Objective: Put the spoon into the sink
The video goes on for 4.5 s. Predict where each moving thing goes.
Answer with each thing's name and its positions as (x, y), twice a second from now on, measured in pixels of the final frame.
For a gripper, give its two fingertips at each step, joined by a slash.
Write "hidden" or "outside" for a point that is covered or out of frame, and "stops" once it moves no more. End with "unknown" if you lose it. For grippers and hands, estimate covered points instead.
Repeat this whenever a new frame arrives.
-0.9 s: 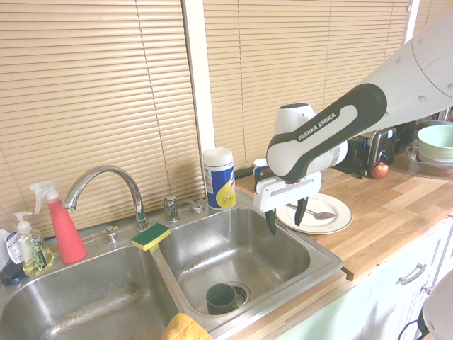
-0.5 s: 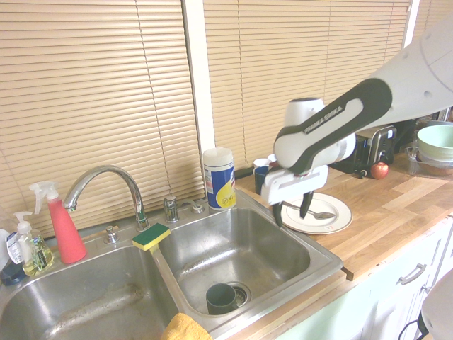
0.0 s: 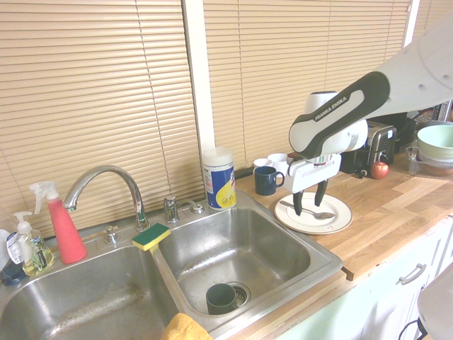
metal spoon: (308, 210) (308, 210) (308, 210) (308, 210) (307, 206) (306, 201) (305, 197) (271, 211) (249, 256) (254, 284)
robot gripper: (299, 215)/(317, 206) (302, 216)/(316, 205) (304, 216)/(315, 208) (306, 216)/(313, 212) (306, 211)/(311, 208) (306, 206)/(310, 203) (305, 200)/(308, 198) (271, 214)/(274, 211) (250, 259)/(252, 256) (256, 287)/(259, 284)

